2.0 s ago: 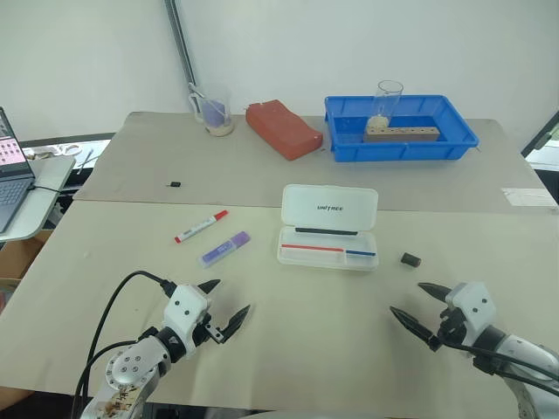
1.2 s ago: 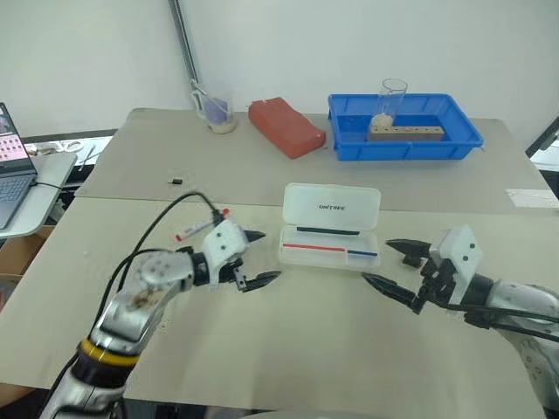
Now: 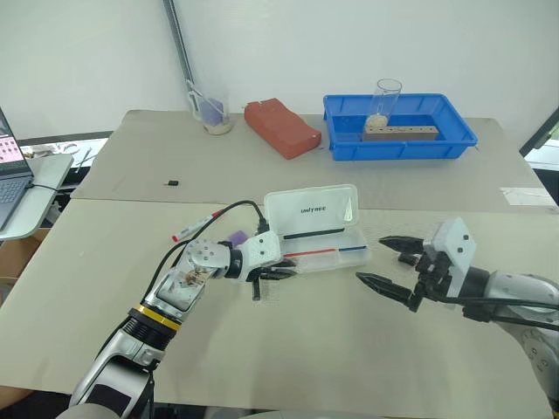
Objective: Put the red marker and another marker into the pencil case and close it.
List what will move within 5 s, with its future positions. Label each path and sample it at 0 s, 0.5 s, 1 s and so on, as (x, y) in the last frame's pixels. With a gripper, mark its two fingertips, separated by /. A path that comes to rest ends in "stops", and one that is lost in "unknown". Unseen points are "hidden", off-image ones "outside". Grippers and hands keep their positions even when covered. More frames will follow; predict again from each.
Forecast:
translucent white pencil case: (315, 230) (316, 235) (317, 240) (315, 256) (311, 260) stops
white marker with red cap: (199, 226) (199, 226) (199, 226) (199, 226) (199, 226) (199, 226) (199, 226) (192, 223) (189, 221) (261, 195) (304, 266)
left gripper: (295, 264)/(298, 273) (292, 269)/(294, 276) (288, 275)/(291, 280) (282, 294)/(284, 299) (287, 290)/(284, 324) (279, 259)/(280, 305) (188, 222)/(213, 244) (170, 221)/(195, 234) (181, 227)/(187, 230) (246, 198)/(250, 208) (294, 257)/(296, 274)
right gripper: (378, 240)/(355, 273) (376, 239)/(354, 272) (375, 237)/(353, 272) (373, 242)/(352, 277) (371, 240)/(351, 277) (369, 238)/(350, 274) (318, 192)/(299, 236) (293, 178)/(275, 222) (295, 173)/(276, 216) (354, 215)/(335, 257) (356, 242)/(336, 282)

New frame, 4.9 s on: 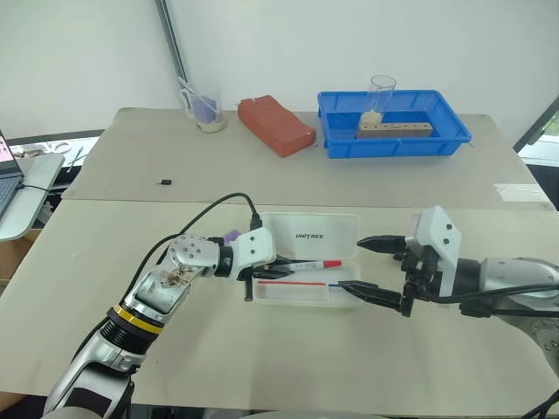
purple highlighter marker: (221, 248) hidden (221, 248) (224, 246) (263, 248) (276, 265) (288, 283) (296, 293) stops
small black eraser: (406, 258) (406, 258) hidden hidden hidden hidden hidden (406, 258) (406, 258) (376, 266) (353, 286)
left gripper: (293, 262)/(295, 272) (294, 237)/(298, 279) (228, 242)/(242, 266) (212, 248)/(221, 258) (251, 244)/(257, 263) (278, 240)/(281, 271) (304, 237)/(305, 280) (326, 229)/(326, 283) (323, 230)/(322, 287) (295, 260)/(291, 315) (290, 269)/(285, 323)
right gripper: (356, 243)/(337, 283) (354, 240)/(334, 278) (319, 228)/(305, 272) (316, 226)/(303, 269) (350, 244)/(333, 284) (368, 238)/(350, 274) (386, 232)/(367, 265) (402, 239)/(385, 266) (399, 251)/(393, 261) (367, 263)/(365, 271) (344, 282)/(343, 292)

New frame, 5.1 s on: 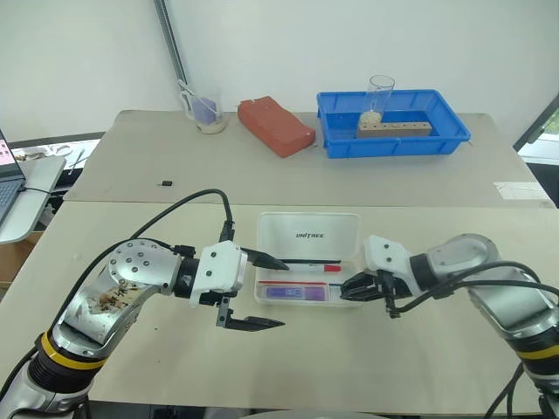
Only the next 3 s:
translucent white pencil case: (310, 259) (310, 259) (310, 259) (310, 268) (311, 278) (312, 285) (312, 285)
left gripper: (290, 269)/(286, 324) (291, 267)/(288, 322) (247, 175)/(252, 181) (262, 204)/(265, 207) (283, 241)/(286, 245) (296, 272)/(299, 278) (245, 225)/(259, 265)
right gripper: (341, 286)/(340, 297) (336, 277)/(336, 308) (338, 200)/(321, 237) (349, 199)/(328, 236) (361, 202)/(339, 239) (362, 248)/(348, 284) (375, 232)/(362, 267)

